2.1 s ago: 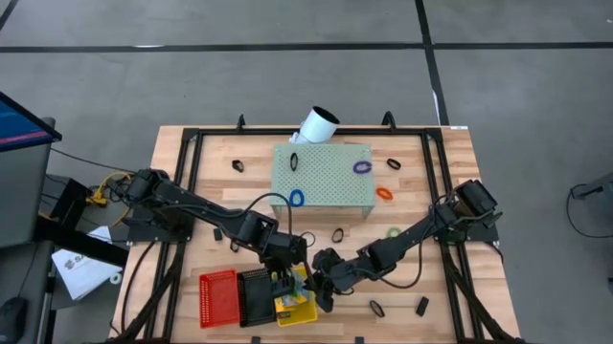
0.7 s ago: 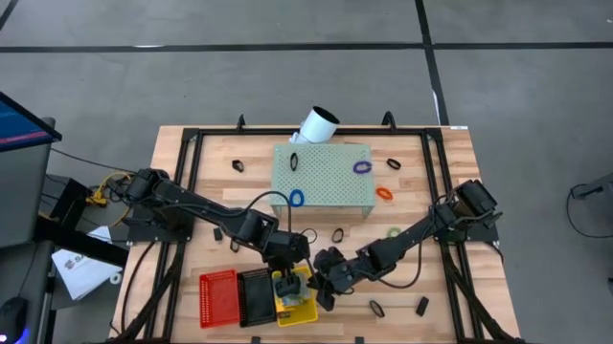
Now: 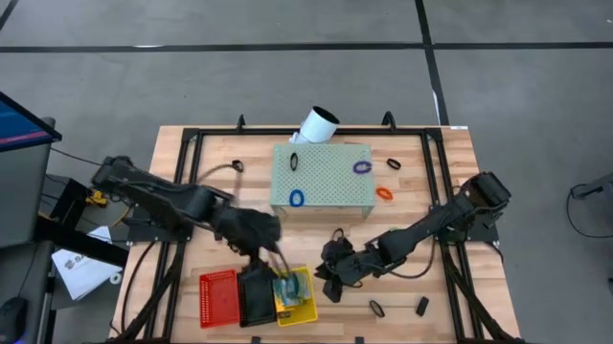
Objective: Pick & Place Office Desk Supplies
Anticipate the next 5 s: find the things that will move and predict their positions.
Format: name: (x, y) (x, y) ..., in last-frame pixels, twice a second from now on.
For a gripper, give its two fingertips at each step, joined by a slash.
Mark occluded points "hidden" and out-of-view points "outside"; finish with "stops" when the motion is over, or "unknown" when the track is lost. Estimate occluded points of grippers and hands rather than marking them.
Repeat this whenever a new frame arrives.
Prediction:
black hair tie: (235, 246) (235, 246) hidden hidden hidden hidden hidden (235, 274) (214, 303) hidden hidden
robot's left gripper: (278, 252)/(278, 276) (259, 216)/(260, 229) (217, 240)/(220, 247) (221, 230)/(228, 237) (228, 231)/(235, 238) (227, 236)/(230, 240) (243, 241)/(243, 241) (244, 269)/(244, 269) (212, 296)/(212, 296) (219, 285)/(219, 285) (222, 273)/(222, 280)
robot's right gripper: (315, 275)/(317, 271) (342, 236)/(345, 233) (351, 214)/(354, 212) (354, 206)/(357, 204) (361, 204)/(364, 202) (364, 203)/(367, 200) (364, 202)/(367, 200) (365, 201)/(368, 198) (366, 205)/(368, 203) stops

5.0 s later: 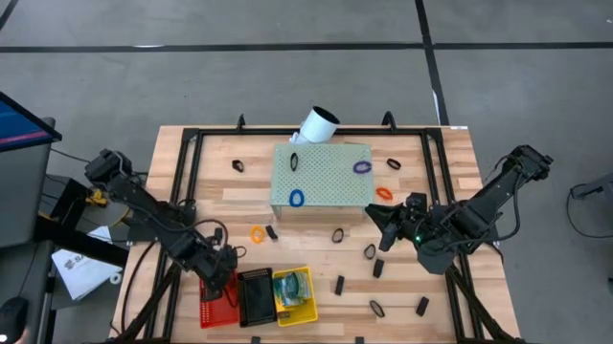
robot's left gripper: (222, 273)/(222, 280) (238, 231)/(242, 236) (247, 153)/(253, 153) (249, 138)/(259, 139) (232, 154)/(242, 157) (230, 162)/(240, 165) (230, 162)/(238, 164) (230, 171)/(237, 172) (240, 175)/(247, 175) (243, 166)/(251, 166) (249, 153)/(257, 154)
robot's right gripper: (366, 208)/(369, 206) (366, 211)/(369, 208) (366, 211)/(369, 208) (366, 211)/(369, 208) (366, 212)/(369, 209) (367, 211)/(369, 209) (367, 211)/(369, 209) (368, 215)/(371, 212) (370, 220)/(373, 217) (371, 223)/(373, 219) (372, 227)/(375, 223)

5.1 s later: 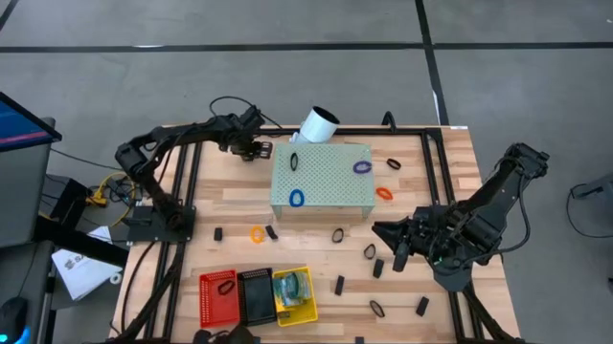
robot's left gripper: (249, 153)/(256, 154) (246, 155)/(253, 157) (246, 158)/(250, 160) (241, 157)/(241, 157) (234, 200)/(234, 200) (220, 261)/(220, 261) (212, 285)/(212, 285) (220, 293)/(220, 294) (225, 285)/(228, 293) (244, 258)/(248, 263) (228, 227)/(236, 231)
robot's right gripper: (372, 227)/(375, 224) (372, 228)/(374, 225) (372, 226)/(374, 223) (373, 222)/(375, 219) (371, 217)/(374, 214) (366, 218)/(368, 216) stops

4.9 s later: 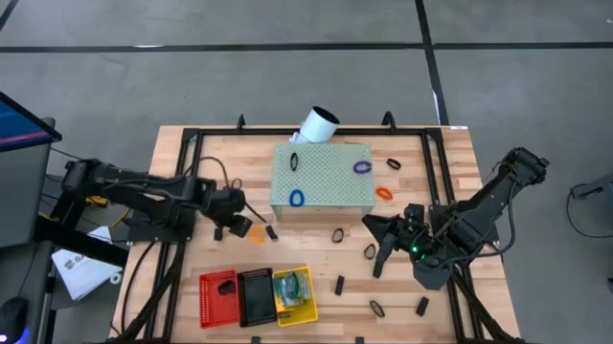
black hair tie: (218, 234) (218, 234) (218, 234) (219, 233) hidden hidden hidden hidden (231, 310) stops
robot's left gripper: (236, 228)/(243, 231) (211, 227)/(222, 233) (211, 230)/(225, 238) (217, 233)/(222, 236) (234, 240)/(234, 240) (234, 279)/(234, 279) (215, 304)/(215, 304) (220, 297)/(221, 300) (221, 291)/(223, 304) (253, 268)/(250, 281) (280, 241)/(278, 256)

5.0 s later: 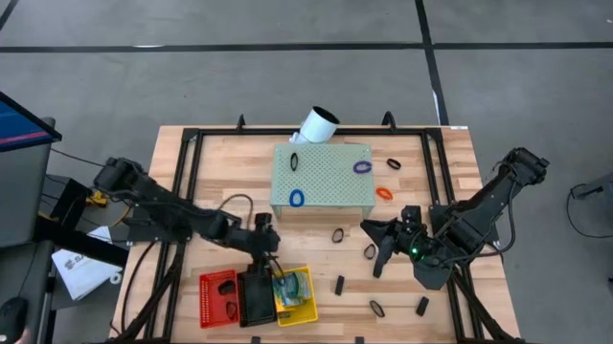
robot's left gripper: (280, 241)/(278, 256) (278, 230)/(278, 243) (273, 233)/(274, 239) (275, 239)/(275, 240) (261, 262)/(261, 263) (215, 304)/(214, 305) (221, 290)/(221, 293) (223, 286)/(222, 298) (222, 291)/(219, 305) (222, 292)/(219, 305) (248, 271)/(245, 283)

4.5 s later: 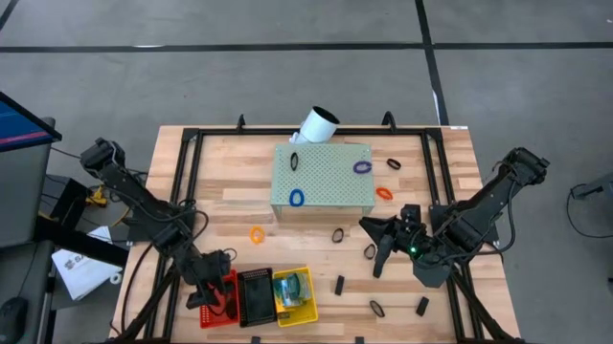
robot's left gripper: (222, 292)/(219, 305) (248, 271)/(245, 283) (295, 173)/(300, 189) (298, 135)/(312, 146) (292, 149)/(307, 157) (288, 156)/(302, 164) (299, 160)/(299, 160) (282, 159)/(282, 159) (224, 241)/(224, 241) (217, 297)/(217, 297) (218, 296)/(219, 302)

